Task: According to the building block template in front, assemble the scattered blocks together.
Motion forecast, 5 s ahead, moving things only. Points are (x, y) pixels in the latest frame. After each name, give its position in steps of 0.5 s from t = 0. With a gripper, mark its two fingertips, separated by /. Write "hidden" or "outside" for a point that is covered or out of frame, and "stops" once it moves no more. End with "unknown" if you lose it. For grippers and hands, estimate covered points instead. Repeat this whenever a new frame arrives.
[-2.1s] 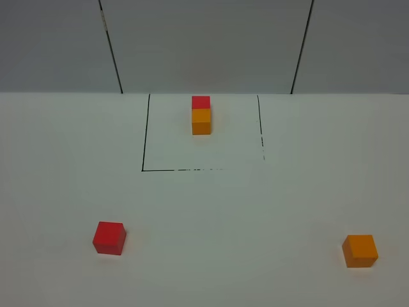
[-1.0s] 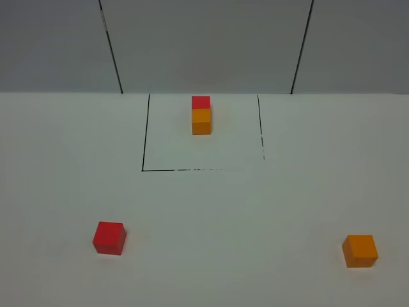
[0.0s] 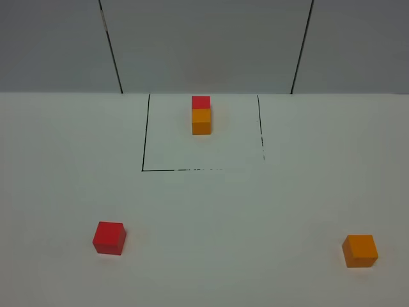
left gripper: outside outside outside outside outside outside outside (10, 178)/(58, 186) (33, 178)/(89, 185) (56, 178)/(120, 184) (63, 194)/(125, 200)

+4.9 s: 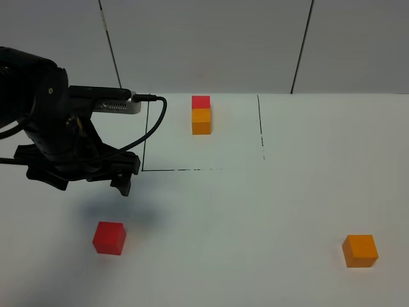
left gripper: (63, 189)/(125, 194) (63, 210)/(124, 217) (67, 227)/(126, 232) (71, 236)/(128, 240) (80, 234)/(136, 237) (80, 233)/(135, 238) (81, 242)/(135, 246) (84, 246)/(137, 249) (85, 246)/(136, 248) (84, 248)/(133, 249) (83, 249)/(130, 251)

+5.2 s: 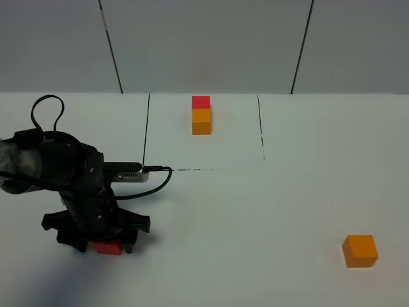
red cube: (109, 238) (105, 237) (101, 219) hidden (123, 194) (143, 190) (168, 189) (193, 194) (198, 202) (203, 210) (205, 214)
left gripper: (83, 250)/(128, 251) (89, 254)/(120, 255) (86, 232)/(113, 237) (92, 201)/(107, 215) (108, 195)/(112, 216) (133, 192)/(131, 214) (159, 190)/(155, 211) (184, 193)/(182, 215) (190, 201)/(189, 223) (196, 209)/(194, 232) (199, 213)/(197, 238)

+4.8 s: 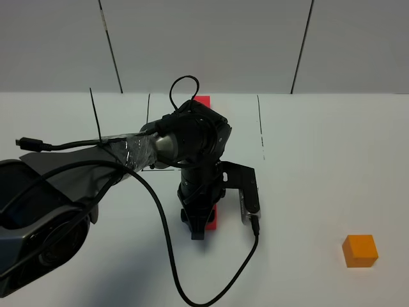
left gripper: (199, 214)/(197, 237) (199, 211)/(197, 238) (199, 208)/(197, 239) (199, 205)/(196, 240) (200, 188)/(197, 227) (195, 155)/(208, 188) (112, 106)/(153, 134) (51, 72)/(102, 99) outside outside outside

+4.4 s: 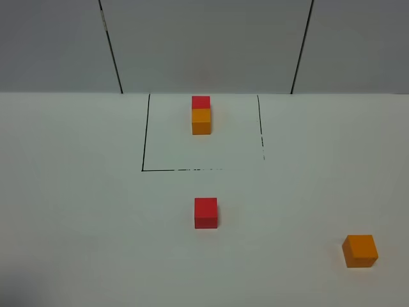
right gripper: outside outside outside outside outside outside outside outside (399, 265)/(408, 255) (372, 261)/(408, 251) (337, 254)/(402, 248)

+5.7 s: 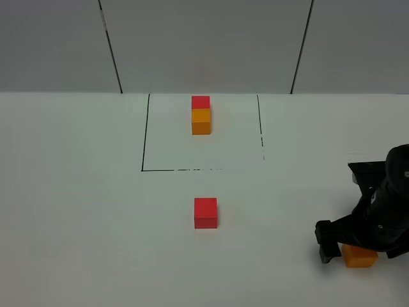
orange cube: (360, 251) (360, 251) (360, 251) (360, 251) (360, 251) (360, 251) (358, 251) (351, 251) hidden (293, 207) (275, 207)
right gripper: (325, 262)/(390, 257) (322, 265)/(387, 261) (320, 264)/(383, 260) (319, 267)/(382, 263) (319, 271)/(380, 266) (322, 273)/(378, 268) (330, 273)/(372, 268) (337, 264)/(361, 259) (331, 238)/(342, 221) (304, 233)/(305, 210) (288, 231)/(285, 208)

